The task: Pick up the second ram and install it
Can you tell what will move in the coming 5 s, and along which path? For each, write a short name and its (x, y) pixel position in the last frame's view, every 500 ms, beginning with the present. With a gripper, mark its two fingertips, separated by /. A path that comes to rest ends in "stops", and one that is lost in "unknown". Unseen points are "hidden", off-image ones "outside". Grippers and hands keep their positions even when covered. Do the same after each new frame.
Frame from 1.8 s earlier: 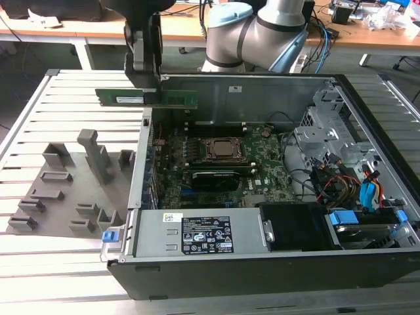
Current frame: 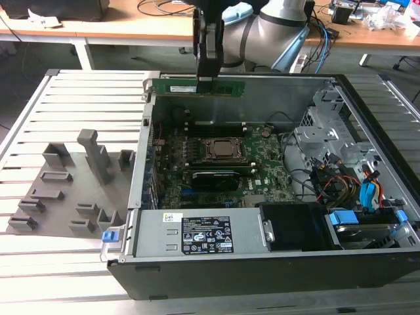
green RAM stick: (198, 87) (207, 87) (215, 87) (226, 87) (239, 87) (252, 87) (264, 87) (275, 88) (286, 88) (292, 88) (296, 89)
gripper: (199, 102)/(199, 104) (210, 102)/(210, 104) (218, 101)/(218, 103) (228, 100)/(228, 102) (240, 100)/(240, 102) (250, 99)/(250, 101) (262, 99)/(262, 101) (274, 99)/(274, 101) (283, 99)/(284, 100) (289, 98)/(289, 100) (295, 98)/(296, 100)

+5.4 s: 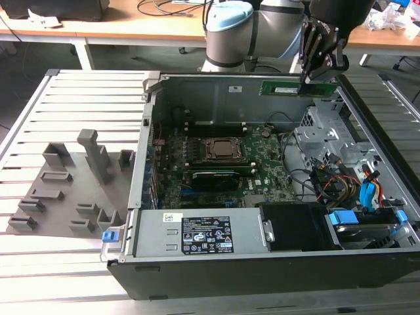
green RAM stick: (299, 89) (285, 91) (274, 94) (269, 97) (264, 101) (259, 105) (254, 108) (251, 111) (250, 114) (248, 117) (246, 119)
gripper: (299, 98)/(299, 100) (285, 99)/(285, 101) (274, 104)/(274, 105) (262, 106)/(262, 108) (258, 109)/(258, 111) (257, 112)/(257, 114) (254, 116)/(255, 118) (249, 122)/(250, 124) (247, 127)/(247, 128) stops

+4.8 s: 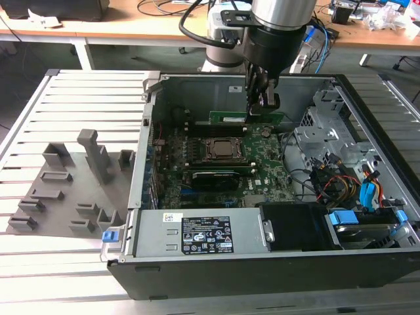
green RAM stick: (247, 118) (246, 121) (245, 123) (244, 126) (243, 128) (243, 130) (242, 132) (242, 133) (242, 135) (241, 137) (240, 139)
gripper: (247, 127)/(247, 129) (246, 127)/(247, 129) (245, 130)/(246, 131) (245, 133)/(245, 135) (244, 135)/(245, 137) (244, 138)/(244, 139) (244, 139)/(244, 141) (243, 141)/(243, 143) (243, 142)/(243, 144) (242, 144)/(242, 145) (242, 146)/(242, 147)

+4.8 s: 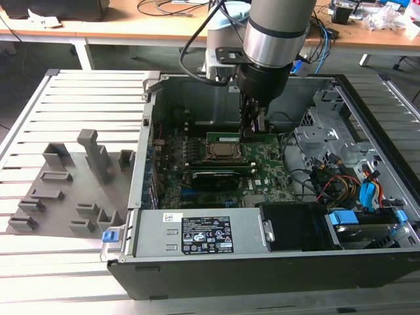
green RAM stick: (241, 138) (239, 141) (238, 144) (237, 146) (237, 148) (236, 150) (236, 151) (236, 152) (236, 153) (235, 155) (231, 156)
gripper: (242, 145)/(242, 146) (241, 148)/(241, 149) (238, 151)/(239, 152) (238, 152)/(238, 154) (238, 154)/(238, 155) (238, 155)/(238, 157) (237, 156)/(238, 158) (237, 158)/(237, 159) (237, 159)/(237, 161) (237, 160)/(237, 162) (234, 162)/(234, 164)

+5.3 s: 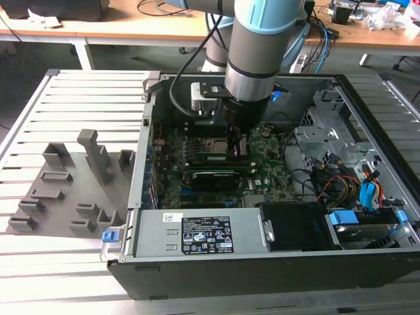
gripper: (229, 163)/(229, 164) (226, 164)/(227, 165) (224, 164)/(225, 166) (223, 165)/(224, 166) (223, 164)/(223, 166) (223, 165)/(223, 167) (223, 166)/(223, 167) (223, 166)/(223, 167) (223, 167)/(223, 168) (223, 159)/(224, 164) (225, 148)/(225, 148)

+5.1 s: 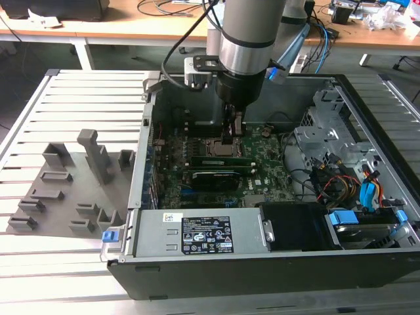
gripper: (225, 148)/(225, 148) (225, 148)/(225, 148) (232, 148)/(232, 148) (248, 152)/(248, 153) (248, 157)/(248, 158) (247, 161)/(247, 162) (247, 160)/(247, 160) (224, 160)/(224, 160) (206, 162)/(206, 162) stops

